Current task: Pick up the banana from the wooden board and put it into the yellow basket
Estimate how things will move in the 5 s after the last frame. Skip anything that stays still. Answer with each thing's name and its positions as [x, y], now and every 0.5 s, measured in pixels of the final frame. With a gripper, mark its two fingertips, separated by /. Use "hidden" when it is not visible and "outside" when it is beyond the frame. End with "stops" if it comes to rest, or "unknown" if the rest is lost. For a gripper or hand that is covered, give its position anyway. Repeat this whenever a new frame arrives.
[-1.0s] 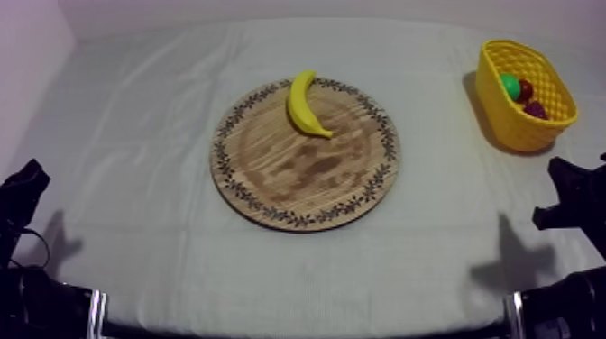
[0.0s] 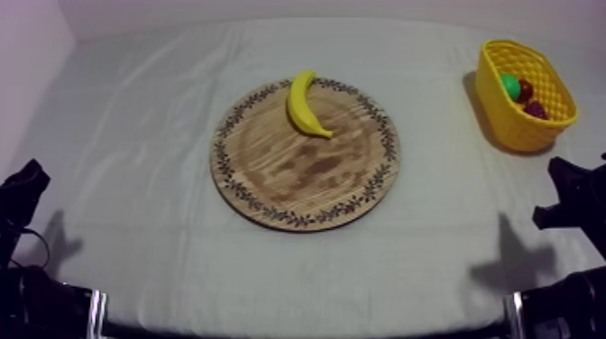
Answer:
robot's right gripper: [559, 174]/[560, 173] [559, 174]/[560, 174] [577, 134]/[578, 134] [567, 41]/[567, 41] outside outside [345, 22]/[345, 22] [330, 33]/[339, 31] [294, 56]/[355, 40] [287, 74]/[343, 58] [286, 94]/[337, 77]

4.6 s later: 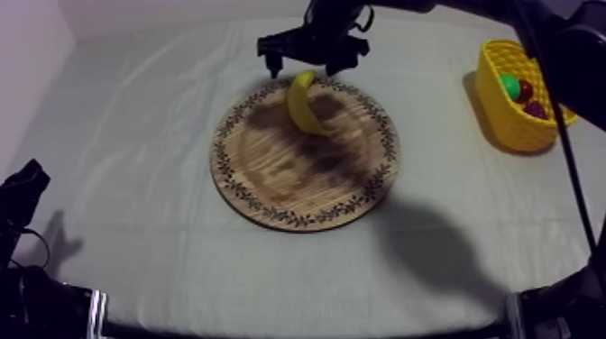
yellow banana: [302, 107] [302, 107] [303, 107] [311, 102] [349, 63] [446, 10] [492, 55] [539, 100] [538, 115] stops
robot's right gripper: [286, 80]/[340, 64] [287, 96]/[337, 80] [290, 109]/[335, 90] [301, 109]/[321, 100] [334, 61]/[355, 54] outside [522, 36]/[543, 39] [523, 56]/[559, 62] [560, 20]/[589, 27] [593, 40]/[597, 41] [587, 120]/[587, 120]

